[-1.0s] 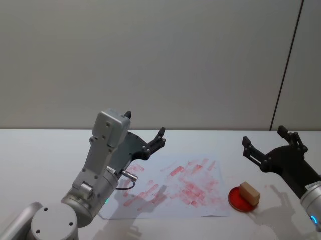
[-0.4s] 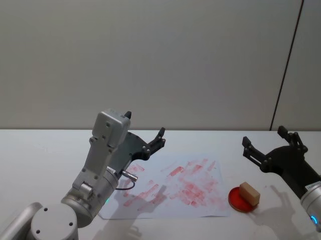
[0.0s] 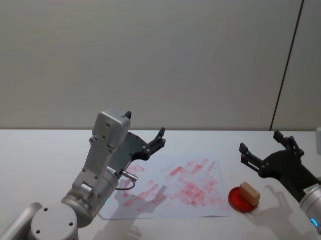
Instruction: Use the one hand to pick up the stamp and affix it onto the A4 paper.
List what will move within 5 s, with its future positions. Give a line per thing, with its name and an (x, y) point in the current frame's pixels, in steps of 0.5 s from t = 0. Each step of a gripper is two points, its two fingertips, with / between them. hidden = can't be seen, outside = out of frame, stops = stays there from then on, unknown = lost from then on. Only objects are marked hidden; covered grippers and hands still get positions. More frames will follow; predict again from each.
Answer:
wooden block stamp: (249, 194) (249, 194) (249, 194) (249, 194) (249, 194) (249, 192) (238, 179) (225, 174) (220, 183) (219, 189) (220, 188)
robot's right gripper: (243, 148)/(275, 135) (241, 166)/(270, 152) (239, 183)/(266, 167) (238, 194)/(264, 178) (241, 194)/(256, 185) (245, 192)/(251, 189) (235, 178)/(241, 175) (221, 173)/(227, 169) (216, 182)/(221, 179) (214, 189)/(220, 186) (213, 191)/(219, 188)

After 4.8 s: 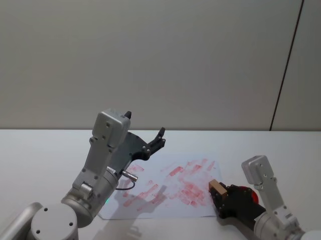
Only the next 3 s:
wooden block stamp: (218, 191) (223, 182) (229, 174) (237, 173) (246, 184) (250, 192) (251, 194)
robot's right gripper: (213, 191)/(219, 187) (213, 191)/(219, 188) (219, 171)/(226, 168) (234, 171)/(240, 168) (242, 184)/(248, 180) (243, 192)/(252, 187) (235, 188)/(256, 177)

